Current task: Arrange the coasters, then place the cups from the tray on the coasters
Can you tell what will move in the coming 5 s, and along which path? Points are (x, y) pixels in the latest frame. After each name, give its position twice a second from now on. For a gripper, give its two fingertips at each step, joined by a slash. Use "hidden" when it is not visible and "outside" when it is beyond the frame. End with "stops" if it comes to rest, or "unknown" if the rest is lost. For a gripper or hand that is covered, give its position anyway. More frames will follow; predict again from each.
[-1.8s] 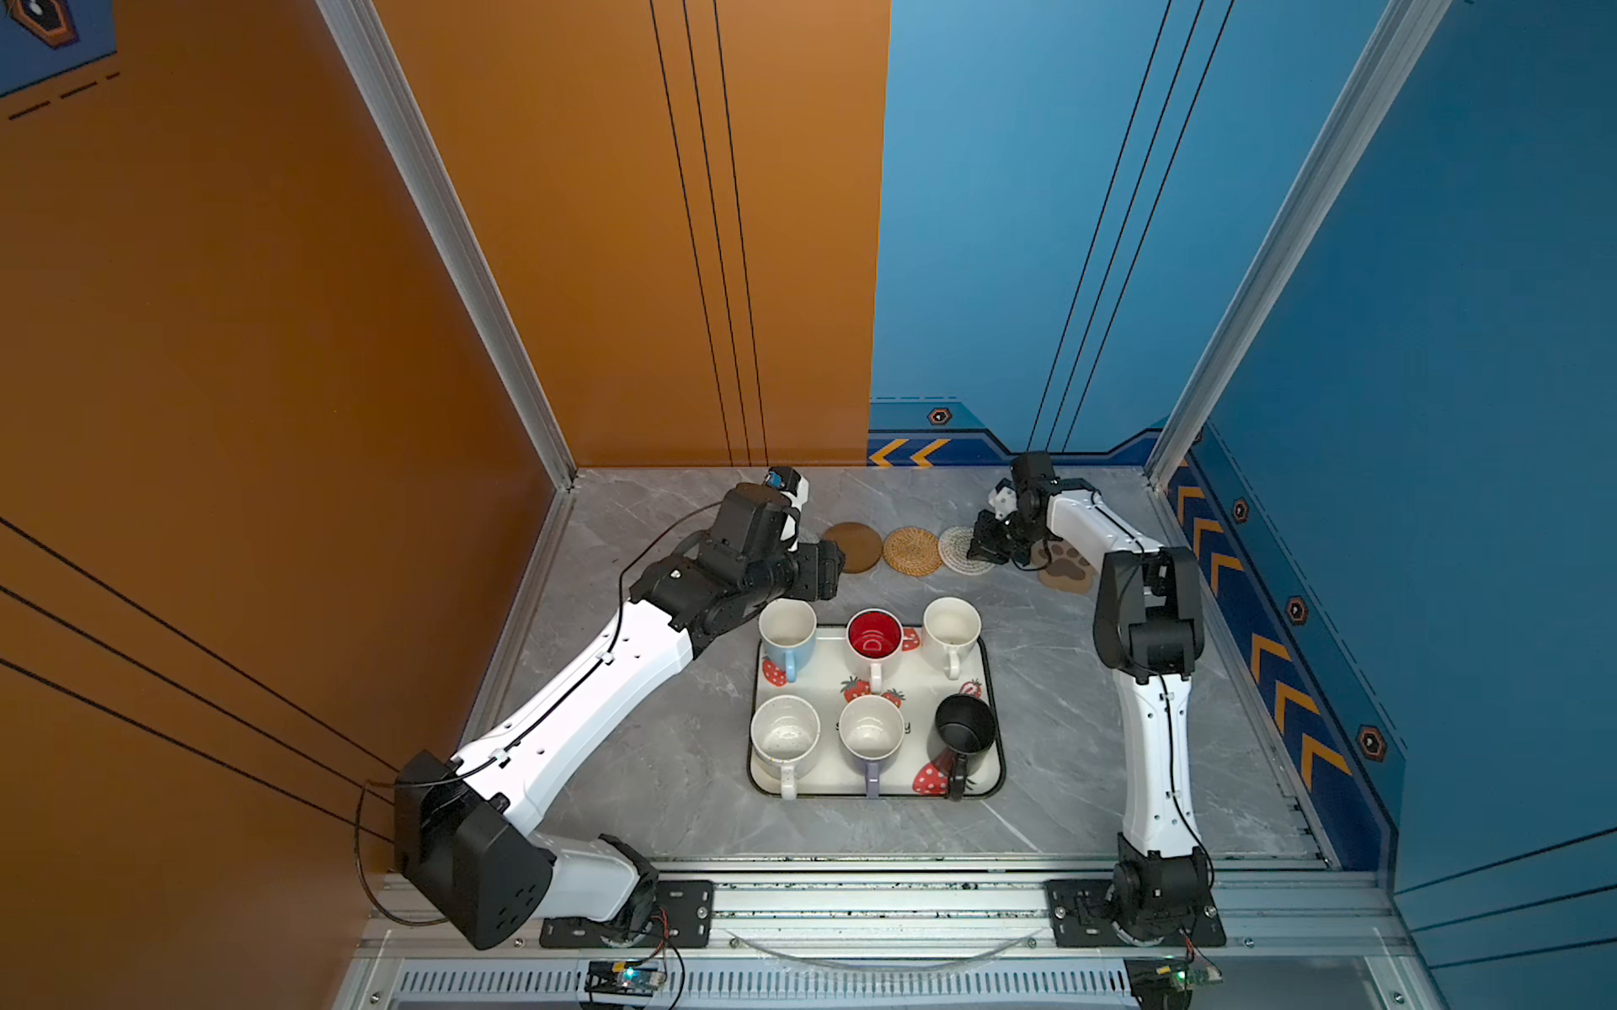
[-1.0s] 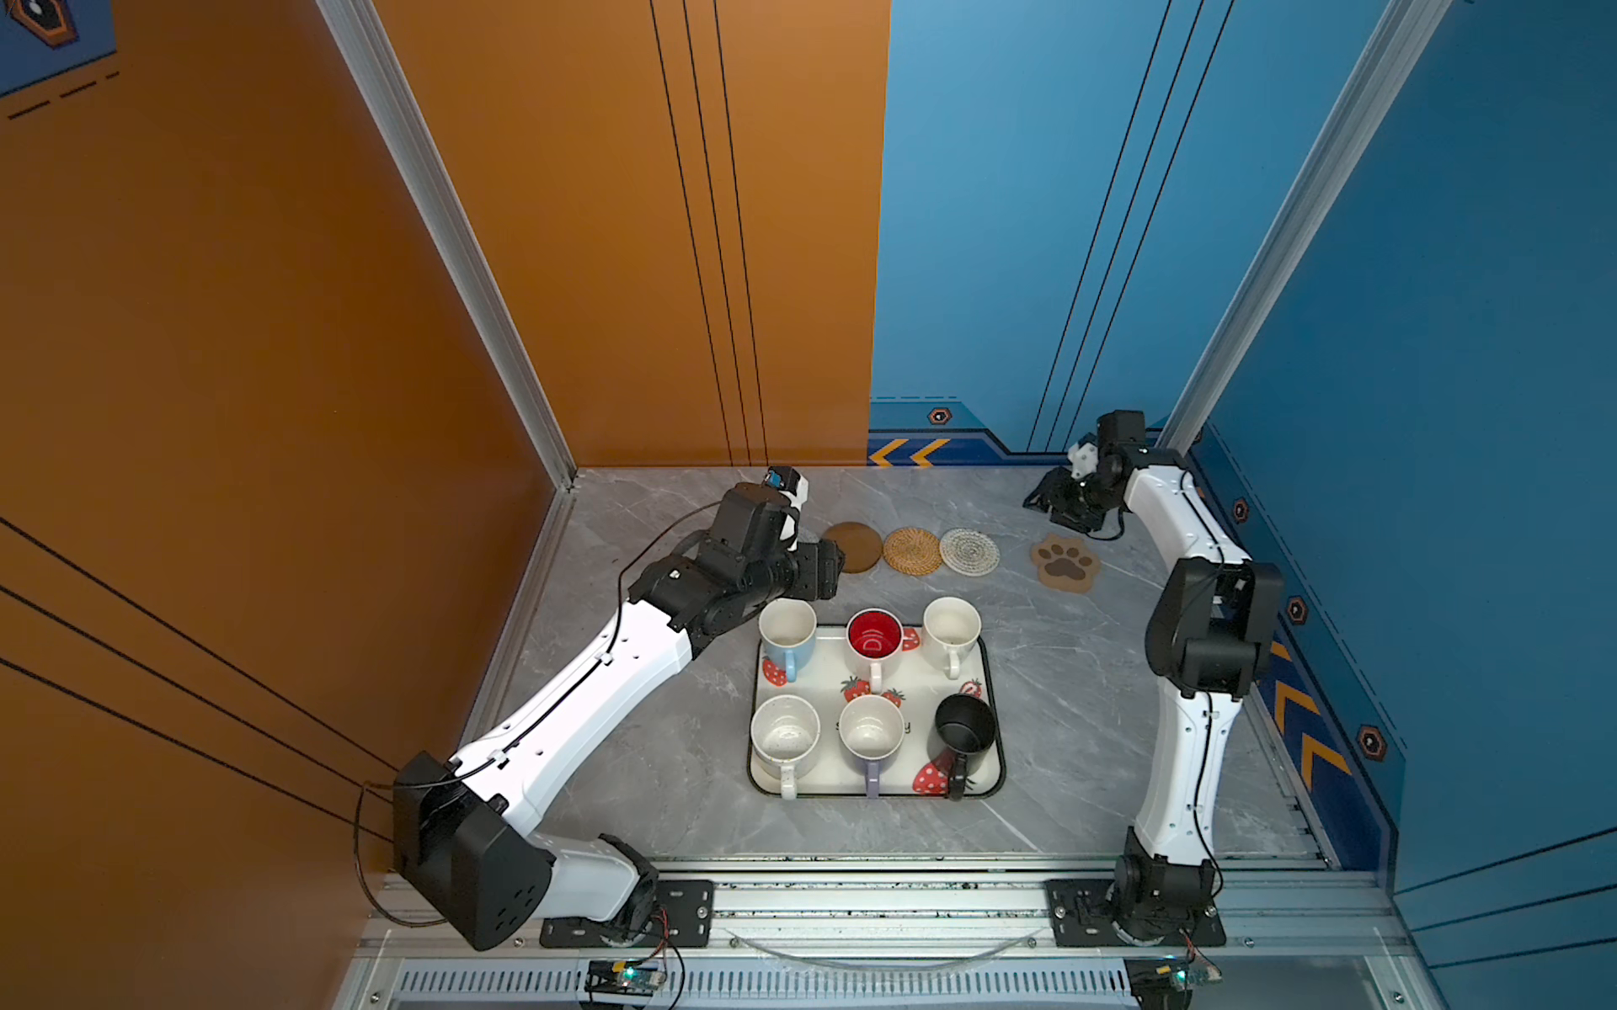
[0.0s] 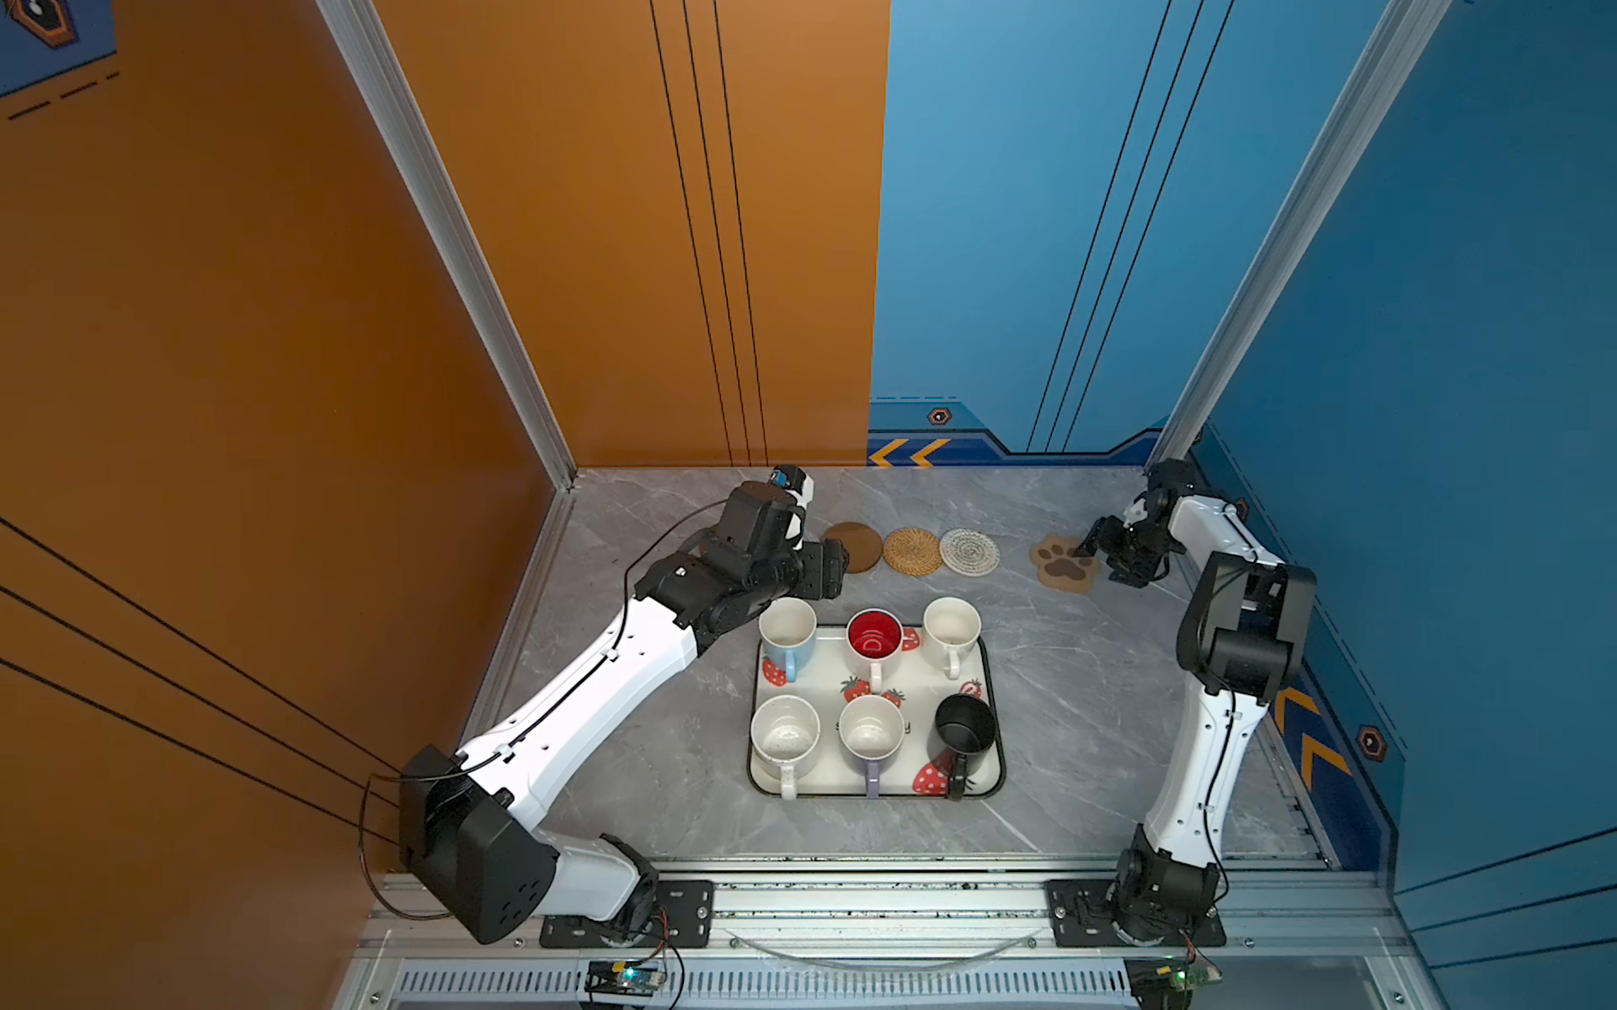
paw-print cork coaster: (1064, 563) (1061, 562) (1044, 556) (1031, 550) stops
robot's left gripper: (800, 553)/(849, 559) (799, 554)/(849, 560) (796, 555)/(846, 560) (794, 555)/(845, 561) (794, 555)/(844, 561) (784, 544)/(836, 551) (761, 533)/(816, 542) (725, 596)/(782, 601) (699, 613)/(756, 616) stops
robot's right gripper: (1079, 554)/(1111, 575) (1070, 556)/(1097, 577) (1052, 547)/(1076, 565) (1037, 541)/(1060, 557) (1038, 541)/(1062, 559) (1049, 486)/(1077, 503) (997, 522)/(1033, 531) (968, 575)/(1013, 568) (925, 626)/(985, 608) (955, 654)/(1005, 642) (950, 670)/(989, 663)

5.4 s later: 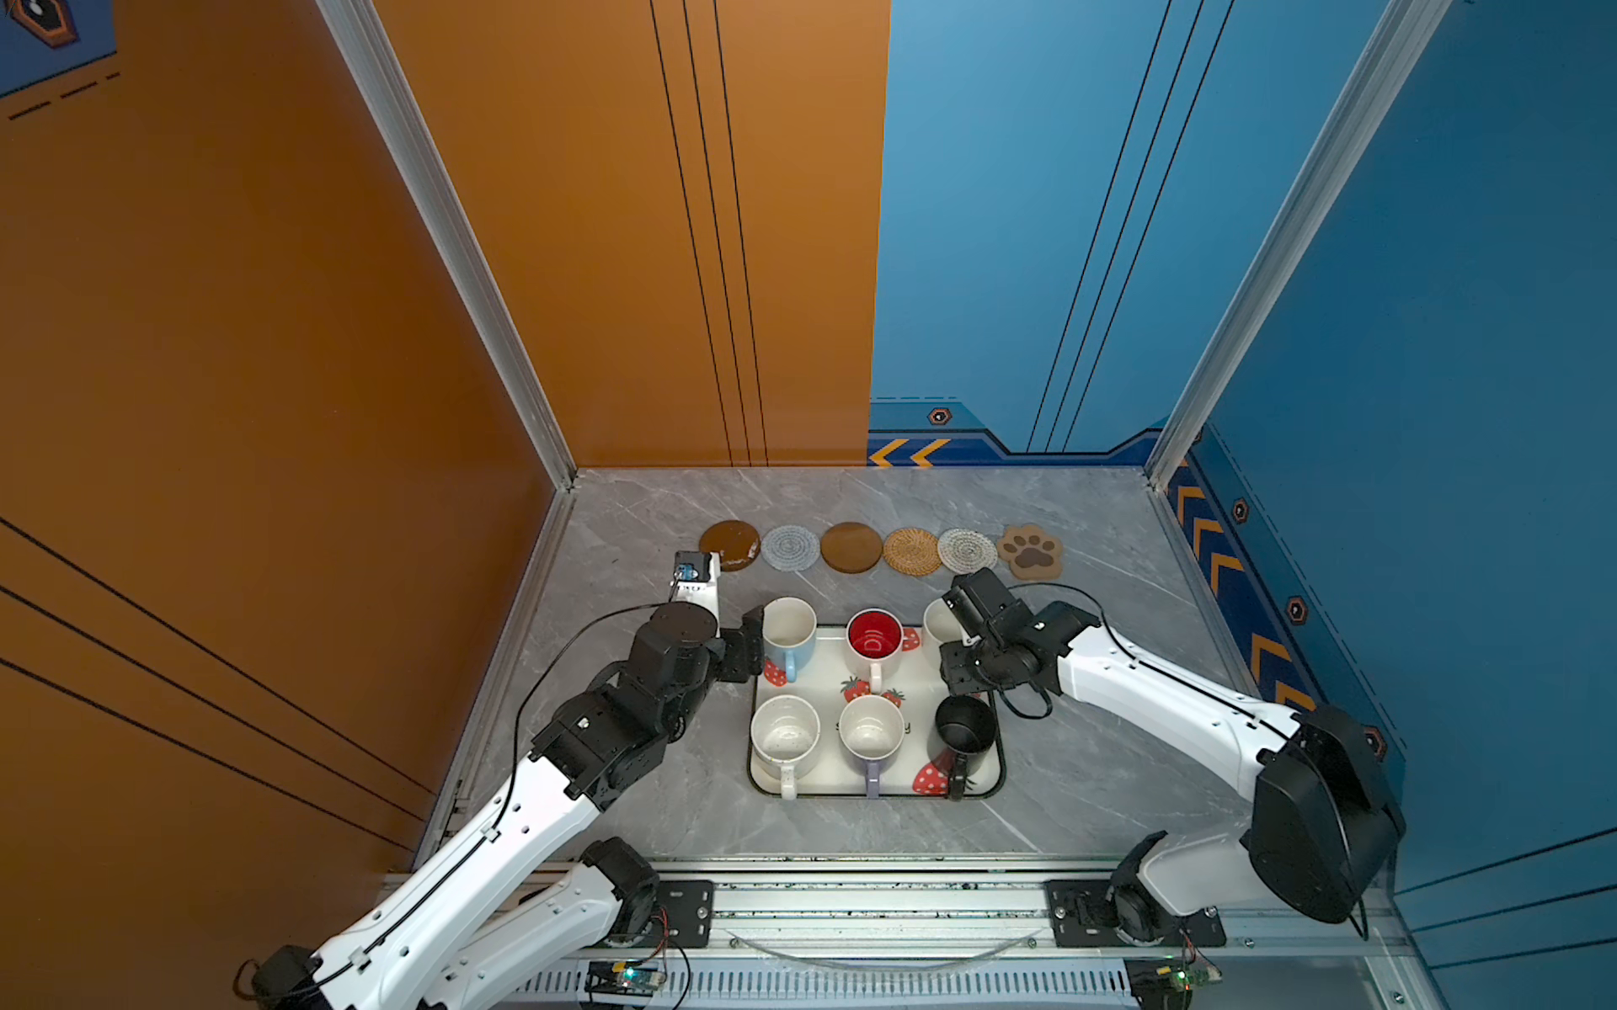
white mug: (950, 629) (950, 629) (950, 629) (948, 624) (956, 603) (995, 557) (1034, 519) (1049, 512) (1044, 515) stops
robot's right gripper: (945, 673)/(978, 668) (945, 680)/(973, 674) (946, 678)/(965, 674) (955, 671)/(961, 670) (962, 656)/(968, 655) (995, 600)/(1001, 599) (1040, 557)/(1045, 557) stops

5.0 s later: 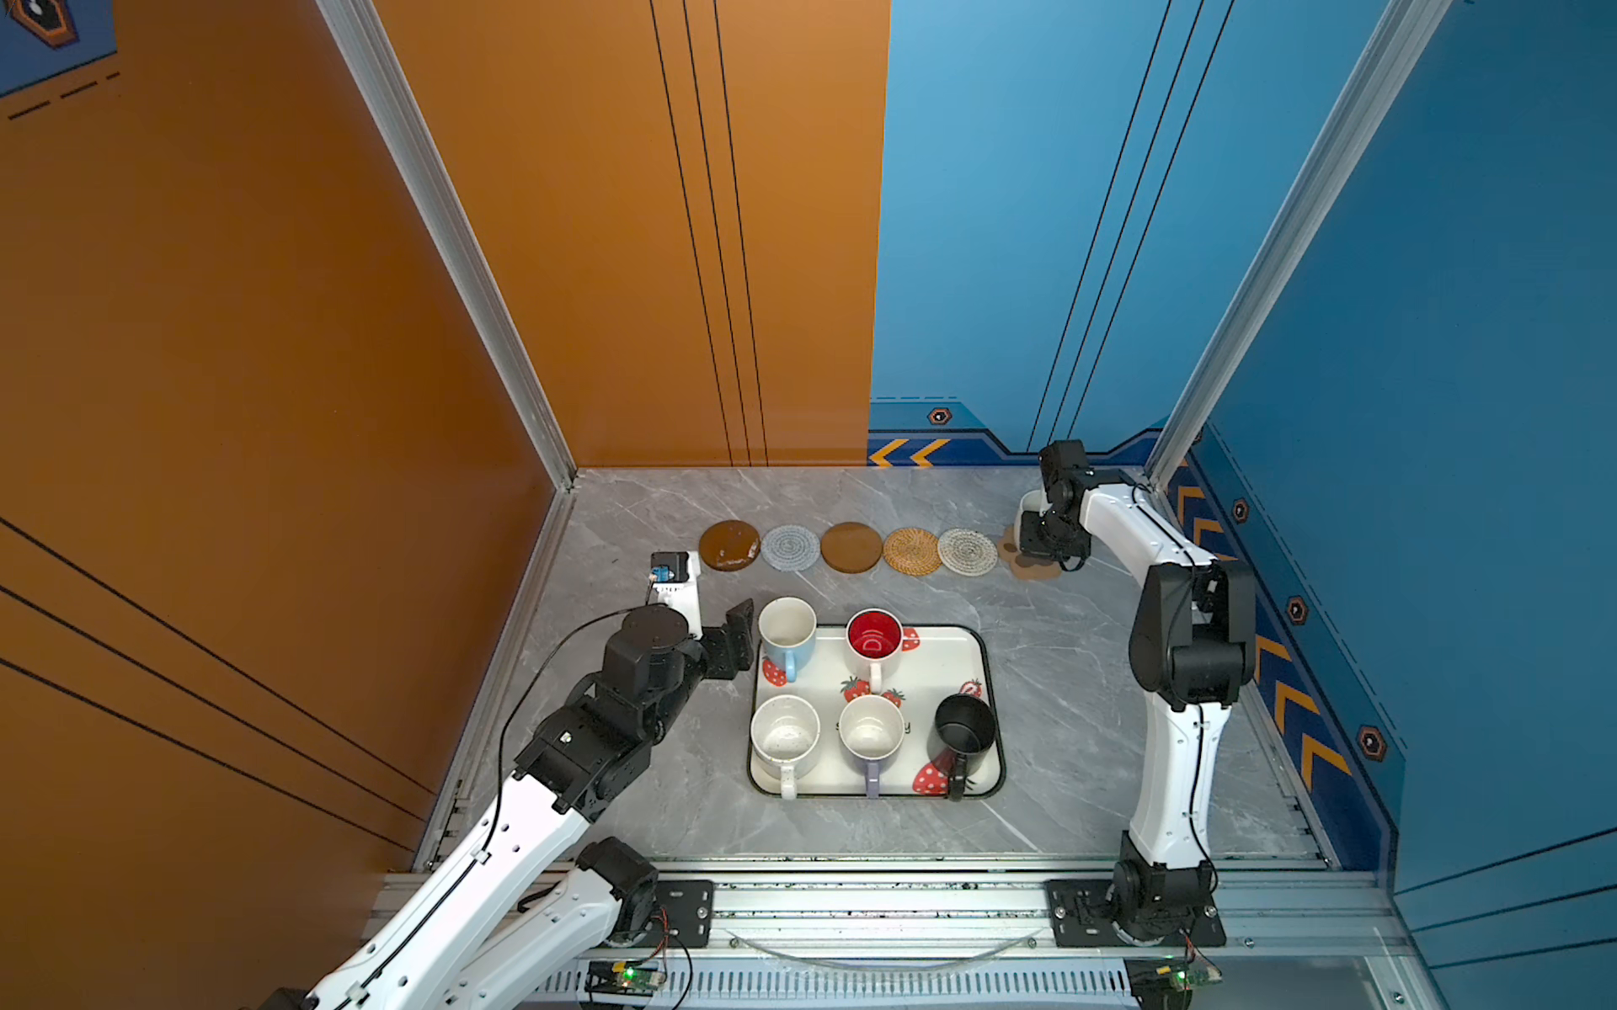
robot's left gripper: (694, 603)/(751, 604) (691, 604)/(748, 606) (690, 605)/(747, 607) (686, 607)/(743, 609) (684, 609)/(740, 610) (705, 617)/(759, 618) (717, 631)/(774, 640) (717, 660)/(775, 675) (739, 666)/(798, 683) (757, 665)/(812, 678) (768, 662)/(817, 669)
robot's right gripper: (1039, 552)/(1044, 553) (1035, 552)/(1047, 553) (1026, 554)/(1056, 557) (1038, 513)/(1080, 518) (963, 496)/(1015, 495) (912, 500)/(963, 502) (893, 519)/(943, 521) (884, 537)/(934, 537) (887, 539)/(937, 539) (897, 537)/(947, 539) (901, 535)/(950, 537)

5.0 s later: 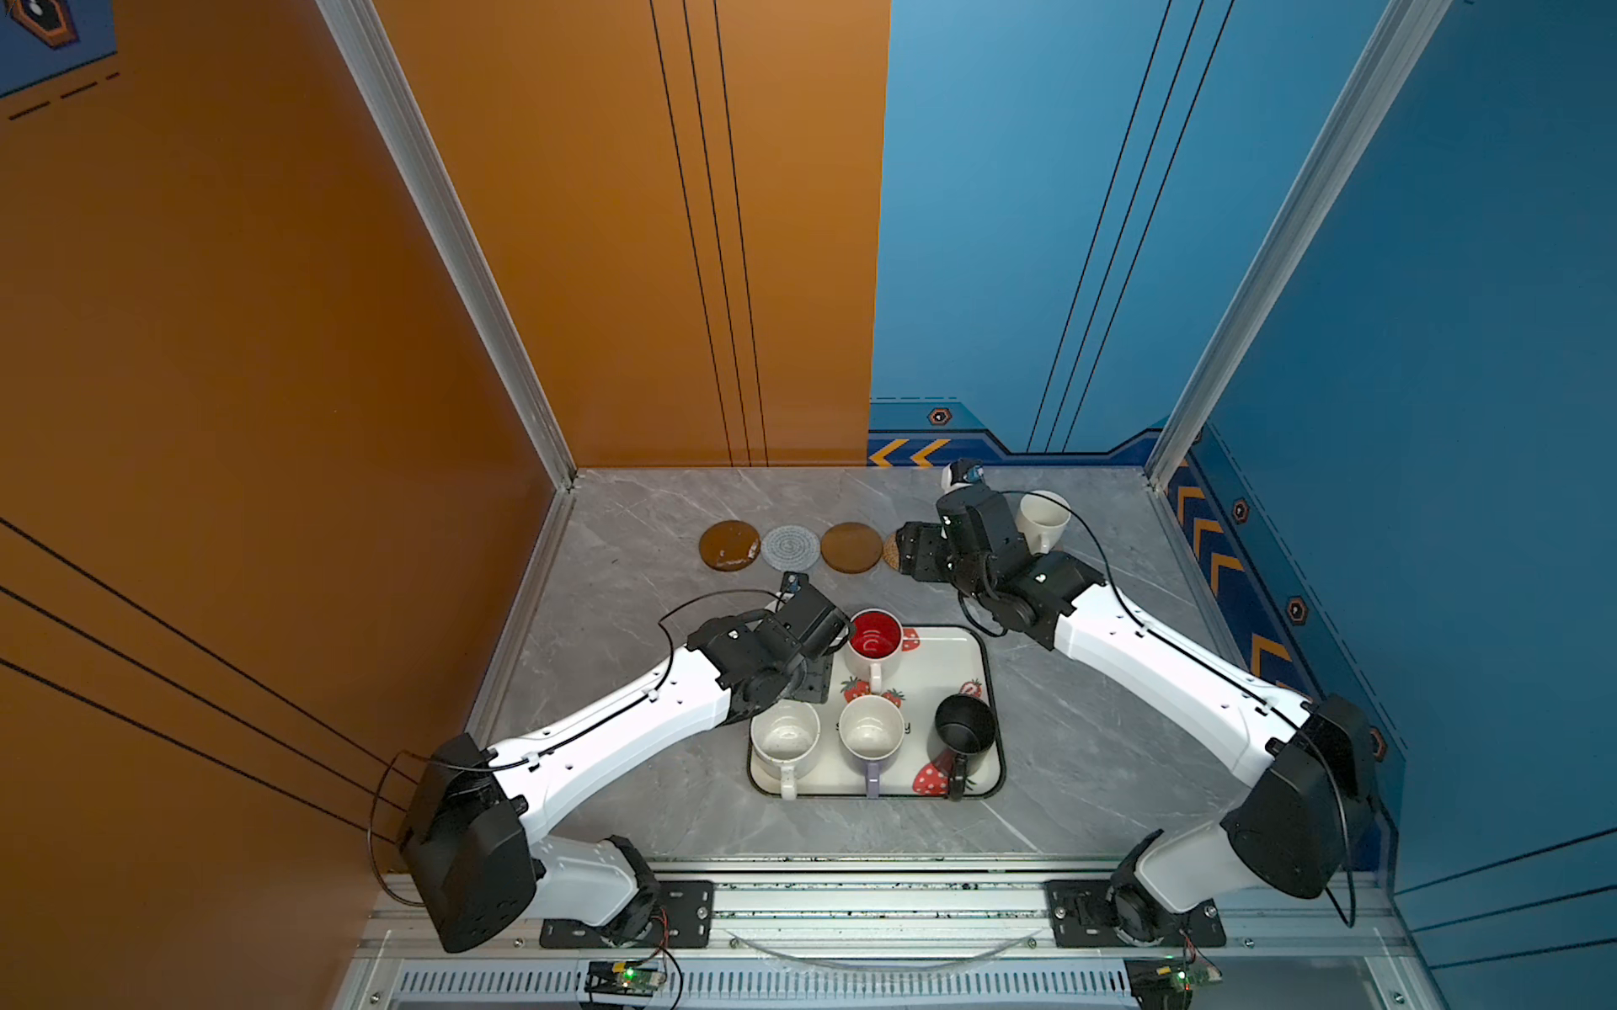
robot's left gripper: (768, 662)/(817, 669) (772, 660)/(815, 664) (769, 667)/(809, 669) (772, 663)/(804, 664) (780, 668)/(796, 669) (783, 667)/(791, 668) (778, 643)/(786, 643) (741, 591)/(749, 591) (732, 573)/(739, 572) (726, 548)/(733, 548) (724, 547)/(731, 546)

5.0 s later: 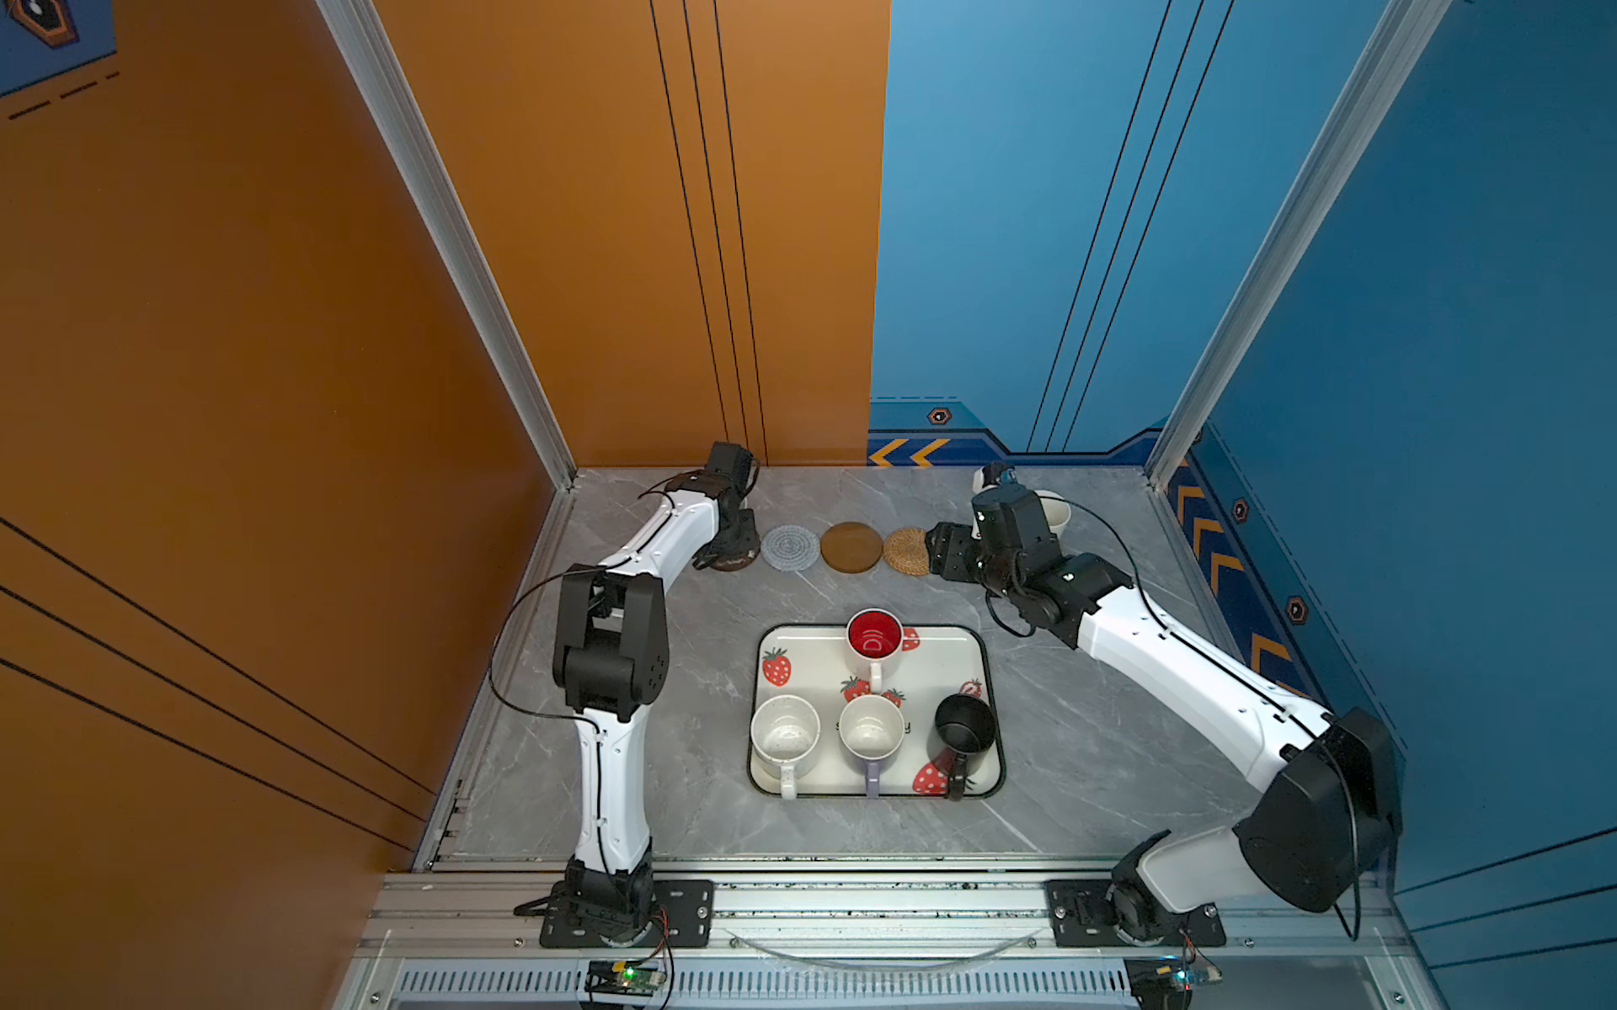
robot's left gripper: (724, 547)/(731, 546) (726, 550)/(733, 549) (726, 549)/(733, 548) (720, 546)/(739, 544) (711, 541)/(742, 537) (721, 527)/(761, 524) (737, 532)/(786, 531) (742, 583)/(795, 587) (732, 594)/(787, 599) (719, 597)/(777, 603) (717, 597)/(777, 604)
robot's right gripper: (930, 538)/(975, 543) (929, 540)/(973, 545) (930, 539)/(975, 544) (929, 539)/(976, 545) (929, 538)/(976, 544) (927, 538)/(977, 544) (915, 545)/(965, 549) (899, 557)/(950, 556) (885, 596)/(937, 587) (882, 641)/(932, 629) (875, 677)/(924, 665)

